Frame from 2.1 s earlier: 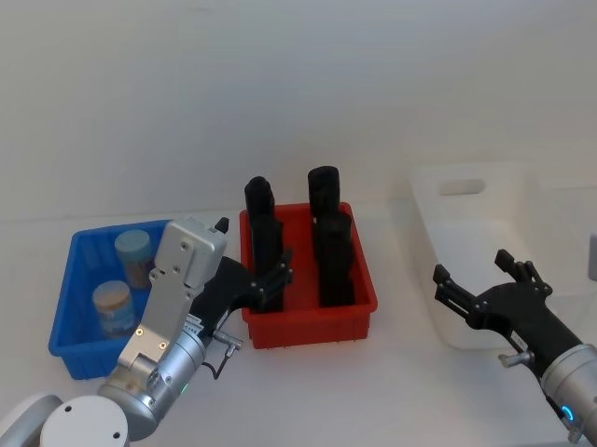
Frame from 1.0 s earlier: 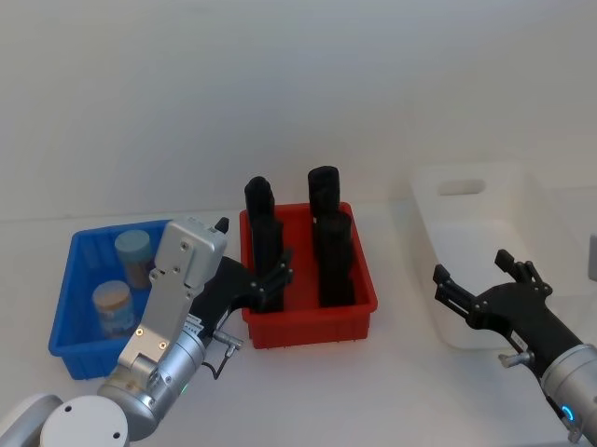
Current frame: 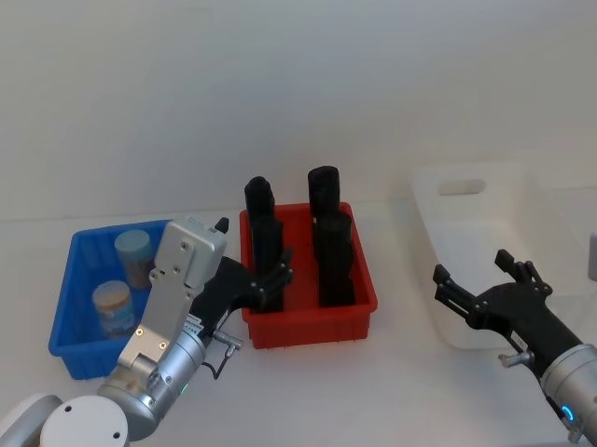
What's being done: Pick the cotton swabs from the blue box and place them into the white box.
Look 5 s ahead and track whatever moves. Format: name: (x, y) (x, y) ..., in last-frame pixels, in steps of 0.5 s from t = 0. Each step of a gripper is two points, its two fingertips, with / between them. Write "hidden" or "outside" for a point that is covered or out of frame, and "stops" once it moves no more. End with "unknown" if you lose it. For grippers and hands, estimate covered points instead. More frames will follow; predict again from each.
clear cotton swab jar: (115, 308) (115, 308) hidden hidden hidden (115, 308) (116, 308) (117, 308) (119, 305) (138, 286) (169, 258)
robot's left gripper: (223, 226)/(284, 254) (216, 226)/(276, 253) (181, 230)/(242, 250) (136, 237)/(196, 250) (111, 253)/(170, 262) (97, 272)/(155, 277) (88, 284)/(144, 285) (85, 291)/(140, 290) (96, 290)/(130, 289) (105, 264)/(140, 265) (138, 223)/(173, 228)

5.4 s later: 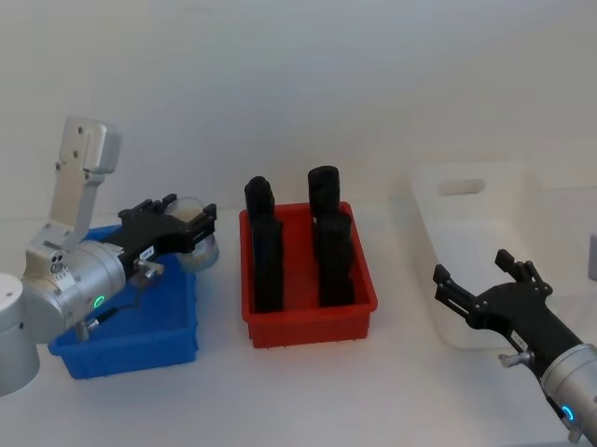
clear cotton swab jar: (193, 235) (226, 234) (254, 234) (260, 235) stops
robot's left gripper: (173, 204)/(208, 214) (223, 198)/(256, 213) (241, 198)/(273, 214) (247, 199)/(279, 215) stops
robot's right gripper: (438, 271)/(498, 255) (438, 271)/(498, 255) (438, 271)/(498, 255) (416, 276)/(473, 254) (358, 298)/(409, 264) (290, 311)/(336, 267) (265, 300)/(311, 253) (270, 287)/(316, 242) (264, 270)/(310, 227) (252, 264)/(297, 221) (246, 262)/(283, 227)

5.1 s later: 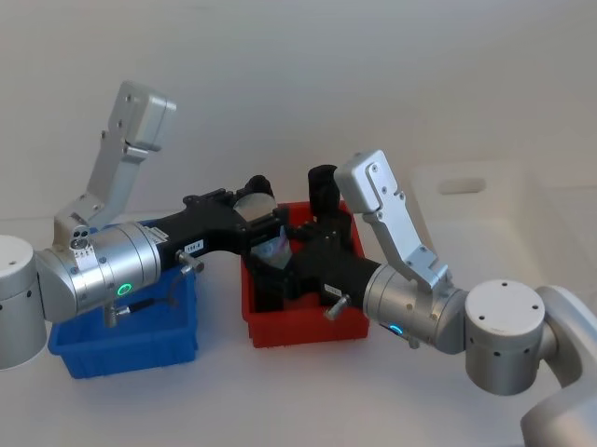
clear cotton swab jar: (262, 236) (259, 233) (259, 232) (282, 231) (352, 222) (420, 224) (478, 267) (527, 301) (537, 297) stops
robot's left gripper: (249, 199)/(281, 216) (248, 198)/(283, 217) (240, 195)/(289, 221) (240, 195)/(289, 221) (240, 195)/(289, 221) (240, 195)/(289, 221) (240, 195)/(289, 221) (240, 195)/(289, 221) (240, 195)/(289, 221) (240, 195)/(289, 221) (235, 202)/(286, 230)
robot's right gripper: (246, 259)/(279, 229) (243, 256)/(271, 229) (241, 255)/(270, 228) (260, 255)/(290, 230) (321, 245)/(354, 224) (410, 231)/(446, 216) (493, 232)/(532, 223) (513, 241)/(567, 231) (513, 238)/(572, 227) (513, 236)/(573, 224) (491, 244)/(550, 230)

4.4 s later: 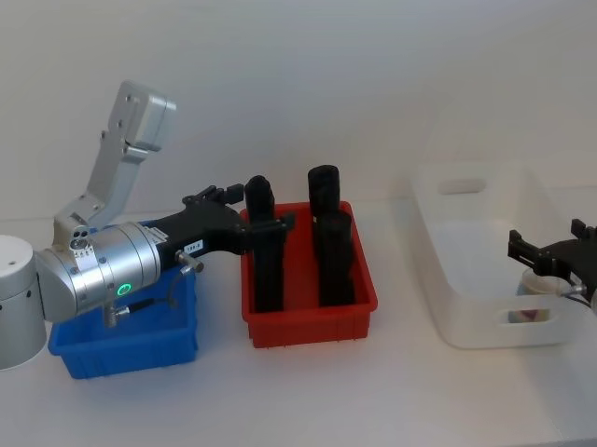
robot's left gripper: (240, 195)/(289, 221) (237, 199)/(287, 227) (229, 211)/(284, 240) (224, 222)/(284, 251) stops
robot's right gripper: (513, 236)/(573, 224) (501, 240)/(560, 227) (459, 258)/(519, 240) (437, 270)/(497, 248) (437, 270)/(497, 248) (437, 270)/(497, 248) (435, 268)/(495, 245) (408, 265)/(463, 239) (378, 259)/(427, 232) (353, 257)/(398, 229) (336, 255)/(380, 227)

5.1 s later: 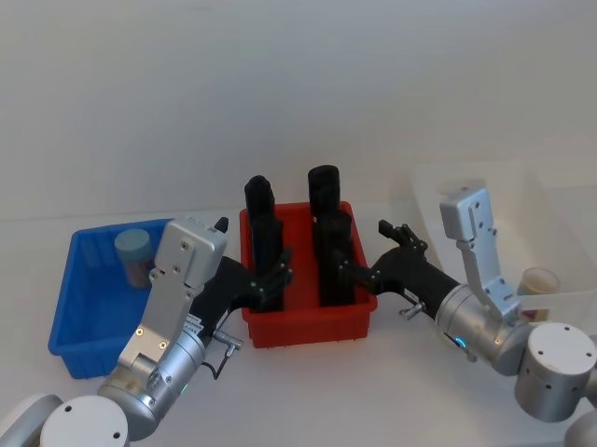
black folded umbrella: (335, 262) (335, 262) (335, 262) (335, 262) (335, 262) (334, 262) (338, 257) (353, 230) (386, 197) (445, 179) (519, 176)
robot's right gripper: (334, 254)/(379, 226) (332, 248)/(378, 222) (331, 244)/(376, 219) (322, 241)/(365, 219) (313, 241)/(352, 221) (319, 233)/(342, 222) (326, 226)/(346, 217) (339, 202)/(361, 192) (370, 169)/(396, 157) (429, 144)/(459, 134) (515, 137)/(549, 129)

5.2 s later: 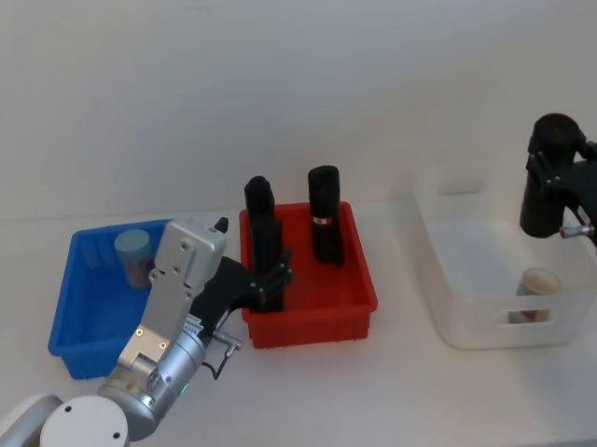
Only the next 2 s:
black folded umbrella: (548, 175) (511, 208) (474, 240) (456, 253) (452, 252)
robot's right gripper: (536, 142)/(571, 135) (535, 160)/(573, 154) (515, 170)/(575, 161) stops

